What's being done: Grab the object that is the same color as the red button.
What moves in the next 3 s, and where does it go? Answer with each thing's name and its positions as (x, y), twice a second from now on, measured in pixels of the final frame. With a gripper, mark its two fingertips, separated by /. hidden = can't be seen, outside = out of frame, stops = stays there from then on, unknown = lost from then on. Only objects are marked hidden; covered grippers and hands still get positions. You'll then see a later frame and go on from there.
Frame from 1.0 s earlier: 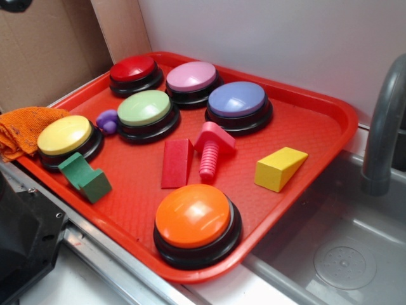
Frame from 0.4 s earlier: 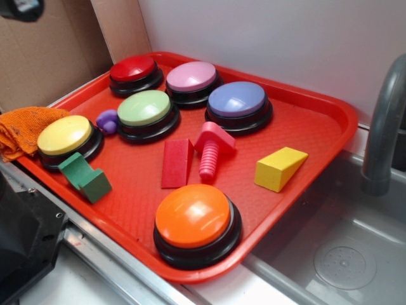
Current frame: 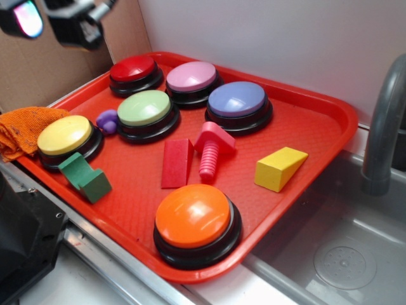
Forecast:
red wedge block: (177, 163) (177, 163) (177, 163) (181, 160) (185, 159) (165, 150) (130, 113)
pink toy screw: (213, 148) (213, 148) (213, 148) (229, 137) (237, 129) (239, 124) (239, 123)
robot's right gripper: (30, 25)/(78, 31) (82, 83)/(138, 83) (126, 134)/(178, 131) (149, 143)/(197, 138) (158, 146)/(200, 141) (155, 149)/(191, 146) (128, 94)/(163, 99)

